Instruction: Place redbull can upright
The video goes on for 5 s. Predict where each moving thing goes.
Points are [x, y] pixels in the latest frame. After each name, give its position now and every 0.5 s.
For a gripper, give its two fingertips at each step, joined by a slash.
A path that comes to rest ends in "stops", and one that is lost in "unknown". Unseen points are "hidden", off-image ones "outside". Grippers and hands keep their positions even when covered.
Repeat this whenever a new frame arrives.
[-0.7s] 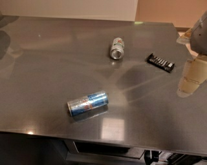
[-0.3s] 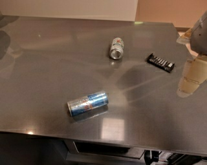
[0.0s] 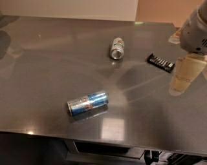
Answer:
blue and silver Red Bull can: [88, 103] [87, 102] [87, 102] [88, 102] [88, 103] [88, 103] [88, 103] [88, 102] [91, 91] [97, 79] [102, 72]
robot gripper with beige fingers: [175, 94]/[170, 40] [149, 94]/[143, 45] [128, 101]/[120, 55] [111, 109]/[100, 66] [103, 115]/[90, 75] [96, 120]/[82, 84] [89, 119]/[79, 93] [84, 113]/[80, 98] [87, 99]/[84, 86] [91, 85]/[89, 72] [96, 76]/[97, 63]

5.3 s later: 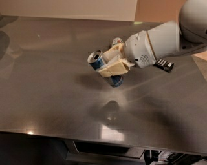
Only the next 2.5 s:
blue and silver Red Bull can: [105, 69] [108, 69] [111, 72] [112, 75] [112, 78] [112, 80]
robot gripper with beige fingers: [100, 71]/[103, 58] [103, 71]/[107, 59] [105, 73]/[112, 61] [108, 75]/[115, 64] [108, 79]/[115, 68] [108, 81]/[115, 70]

